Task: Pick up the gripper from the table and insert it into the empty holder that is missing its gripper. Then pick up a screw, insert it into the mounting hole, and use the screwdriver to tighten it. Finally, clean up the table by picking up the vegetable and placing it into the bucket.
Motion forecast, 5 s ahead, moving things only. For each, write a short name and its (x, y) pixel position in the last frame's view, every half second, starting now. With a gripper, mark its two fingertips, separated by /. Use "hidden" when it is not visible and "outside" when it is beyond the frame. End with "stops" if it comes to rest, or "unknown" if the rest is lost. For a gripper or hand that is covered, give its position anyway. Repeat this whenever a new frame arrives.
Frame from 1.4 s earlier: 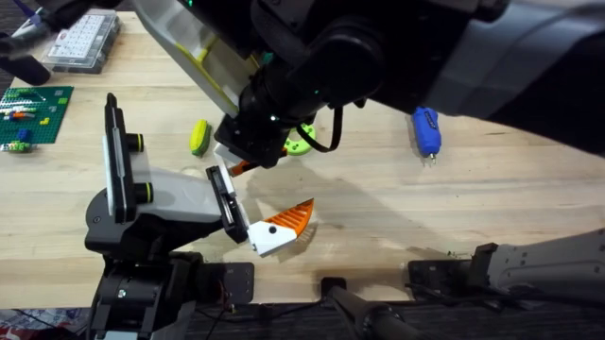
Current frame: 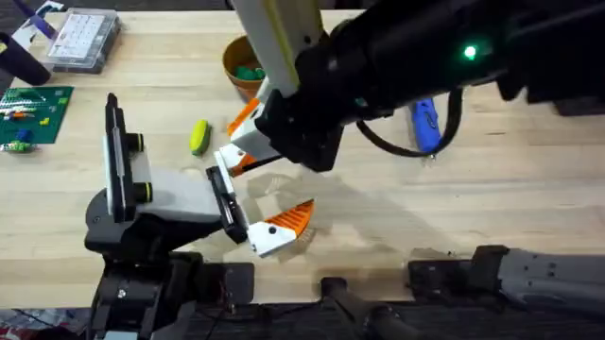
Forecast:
right gripper: (228, 133)/(243, 157) (251, 111)/(249, 121) (244, 118)/(239, 125) (229, 132)/(224, 140) (225, 138)/(220, 146) (227, 138)/(222, 146) (229, 138)/(224, 148) (231, 136)/(225, 162) (226, 148)/(225, 176) (223, 155)/(224, 178) (223, 155)/(224, 178)

